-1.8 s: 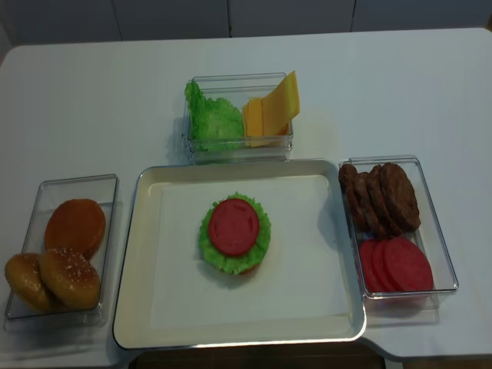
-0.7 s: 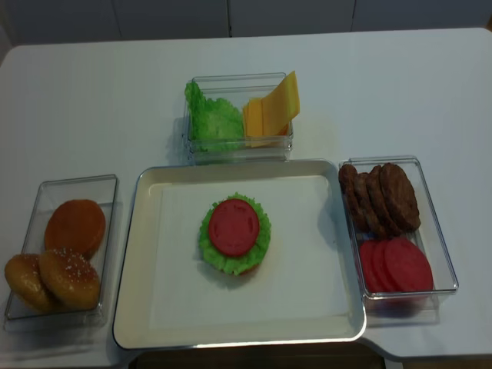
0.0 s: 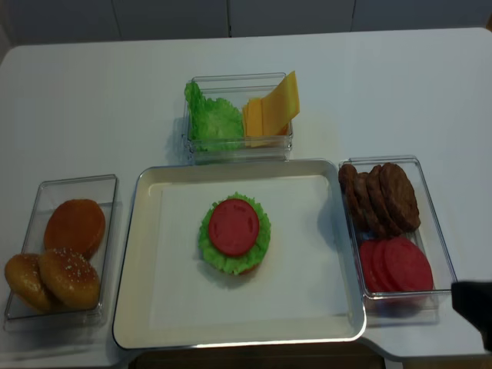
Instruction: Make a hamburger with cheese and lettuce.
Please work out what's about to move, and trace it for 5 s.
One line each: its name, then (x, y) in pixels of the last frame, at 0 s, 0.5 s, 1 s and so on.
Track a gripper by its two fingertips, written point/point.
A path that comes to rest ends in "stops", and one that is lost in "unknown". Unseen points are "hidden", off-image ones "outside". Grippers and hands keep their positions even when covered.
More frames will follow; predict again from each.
black robot gripper: (454, 296)/(461, 308) (413, 205)/(452, 217) (363, 171)/(401, 174) (346, 185)/(382, 185) (328, 181)/(363, 183) (325, 185)/(359, 186) (326, 190)/(359, 190) (330, 190)/(357, 190) (335, 189)/(355, 189) (339, 189)/(352, 189) (341, 188)/(351, 188)

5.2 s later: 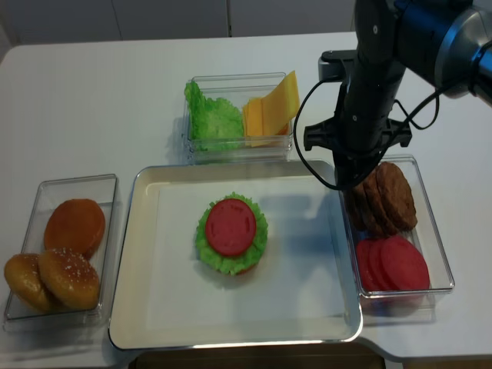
brown meat patty: (354, 195) (351, 189) (347, 175) (339, 172) (320, 179) (272, 182) (254, 188) (248, 191) (250, 193) stops
black robot gripper: (341, 188)/(351, 188) (341, 177)/(351, 177) (339, 160)/(349, 159) (331, 156)/(342, 155) (312, 165)/(323, 162) (263, 168)/(274, 164) (243, 176)/(254, 171) (238, 181)/(249, 177) stops

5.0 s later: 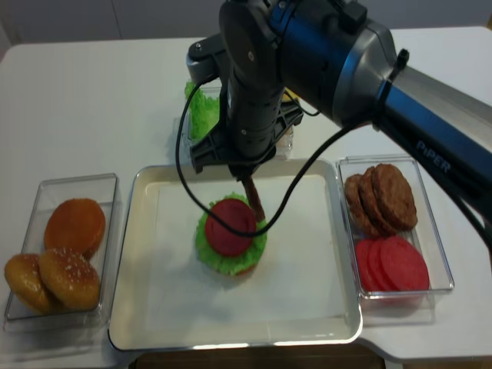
brown meat patty: (252, 192) (253, 195) (249, 198) (249, 198) (249, 199) (248, 201) (248, 201) (248, 202) stops
black robot gripper: (240, 181)/(251, 177) (240, 185)/(251, 180) (236, 188)/(247, 183) (236, 188)/(247, 183) (236, 189)/(247, 184) (235, 191)/(245, 185) (234, 191)/(245, 185) stops

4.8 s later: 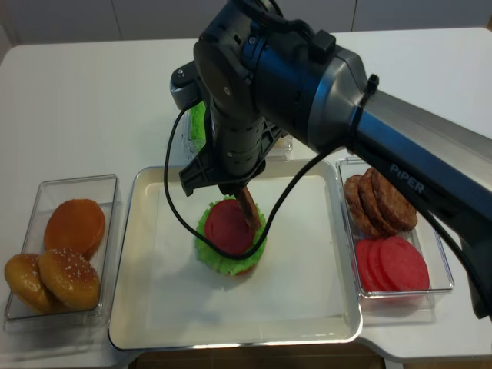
brown meat patty: (247, 205) (247, 205) (246, 206) (245, 207) (243, 209) (222, 235) stops
black robot gripper: (234, 194)/(244, 189) (234, 195)/(244, 189) (231, 195)/(244, 189) (226, 198)/(245, 189) (222, 201)/(245, 189) (217, 203)/(243, 192) (214, 199)/(239, 190) (246, 161)/(272, 152) (360, 121)/(385, 120) outside outside

